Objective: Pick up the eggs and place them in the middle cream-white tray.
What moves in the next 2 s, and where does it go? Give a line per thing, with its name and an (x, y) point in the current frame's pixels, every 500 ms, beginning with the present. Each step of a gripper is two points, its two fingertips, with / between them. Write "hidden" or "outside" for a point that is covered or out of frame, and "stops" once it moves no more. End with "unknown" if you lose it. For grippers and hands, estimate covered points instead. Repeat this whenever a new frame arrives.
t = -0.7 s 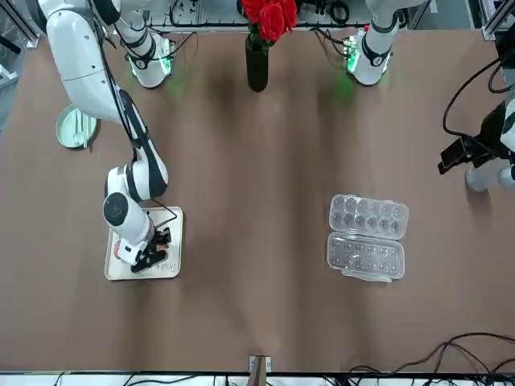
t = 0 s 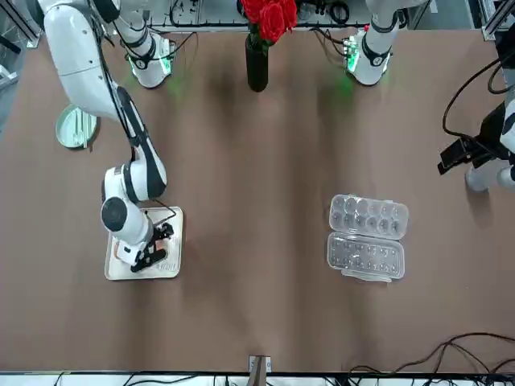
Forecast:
left gripper: (130, 250)/(147, 245) (87, 240)/(101, 232) (26, 238)/(37, 231) outside outside

